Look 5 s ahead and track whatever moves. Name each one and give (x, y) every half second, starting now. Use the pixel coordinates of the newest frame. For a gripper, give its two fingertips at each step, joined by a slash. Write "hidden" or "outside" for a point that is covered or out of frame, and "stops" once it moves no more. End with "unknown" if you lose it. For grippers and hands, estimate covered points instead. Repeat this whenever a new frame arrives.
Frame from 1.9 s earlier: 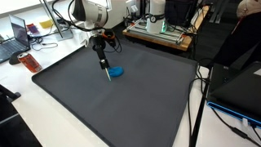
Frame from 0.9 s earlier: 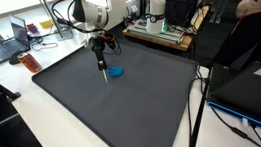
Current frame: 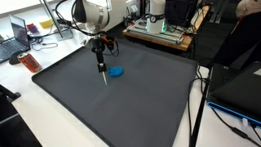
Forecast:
thin wooden stick: (104, 78) (104, 78) (102, 75) (102, 72) (106, 70) (110, 67) (111, 67) (111, 69) (111, 75) (110, 80) (109, 84)
gripper: (104, 72)/(104, 71) (104, 72)/(104, 71) (102, 70)/(101, 69) (102, 66)/(102, 65) (108, 63)/(108, 62) (111, 61)/(111, 60) (112, 61)/(112, 60) (113, 62)/(113, 61) (113, 67)/(113, 66) (110, 74)/(110, 74) (106, 79)/(106, 78)

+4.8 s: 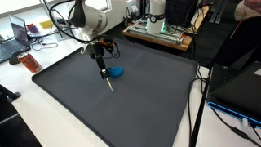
thin wooden stick: (109, 84) (108, 84) (107, 85) (104, 84) (98, 77) (92, 71) (88, 65) (88, 61) (92, 57) (95, 53) (101, 51)
gripper: (108, 78)/(108, 77) (104, 79)/(104, 79) (105, 81)/(105, 81) (102, 80)/(103, 80) (97, 77)/(97, 77) (87, 67)/(87, 67) (85, 60)/(85, 59) (86, 56)/(85, 56) (90, 52)/(89, 52) (91, 47)/(91, 47) (100, 46)/(101, 45)

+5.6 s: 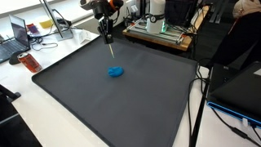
thin wooden stick: (111, 50) (117, 55) (117, 55) (120, 57) (121, 56) (121, 51) (131, 52) (133, 58) (133, 59) (132, 61) (125, 64)
gripper: (109, 44)/(110, 44) (115, 48)/(117, 48) (115, 48)/(116, 48) (121, 50)/(123, 51) (120, 50)/(121, 50) (121, 42)/(123, 43) (135, 45)/(137, 46) (137, 52)/(139, 54) (137, 53)/(139, 55) (137, 55)/(139, 57) (128, 59)/(130, 61)

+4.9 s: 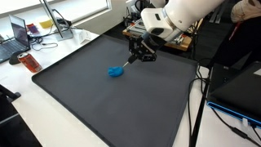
thin wooden stick: (126, 64) (118, 65) (111, 64) (109, 66) (111, 68) (111, 69) (112, 71) (112, 72) (113, 73) (113, 73) (110, 70)
gripper: (130, 59)/(132, 61) (119, 59)/(121, 61) (109, 59)/(111, 60) (107, 62)/(109, 63) (108, 64)/(110, 65) (107, 66)/(109, 67) (107, 68)/(109, 69) (108, 69)/(110, 70) (109, 70)/(111, 71) (109, 70)/(111, 71) (108, 67)/(110, 69)

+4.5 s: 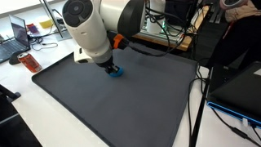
blue clay lump: (115, 71) (115, 73) (112, 72) (113, 70) (114, 67) (119, 69) (124, 70) (128, 72) stops
thin wooden stick: (113, 73) (110, 70) (109, 66) (110, 62) (111, 59) (114, 59) (116, 58) (121, 58) (132, 61) (140, 65) (145, 66)
gripper: (109, 70)/(111, 71) (108, 67)/(110, 68) (106, 60)/(108, 61) (108, 58)/(110, 59) (108, 54)/(110, 55) (108, 49)/(110, 49) (111, 48)/(113, 49) (118, 52)/(120, 53) (132, 52)/(134, 53) (142, 57)/(144, 57) (146, 59)/(149, 60)

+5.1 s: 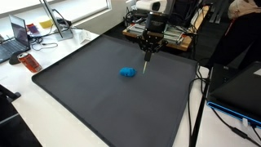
thin wooden stick: (145, 67) (144, 69) (142, 73) (140, 77) (139, 79) (138, 79) (137, 80) (137, 80) (136, 81) (134, 81) (133, 82)
gripper: (146, 59)/(149, 60) (146, 62)/(148, 63) (144, 66)/(146, 67) (141, 70)/(144, 71) (141, 72)/(143, 72) (141, 73)/(143, 73) (141, 74)/(143, 74) (139, 74)/(142, 74) (136, 74)/(138, 74) stops

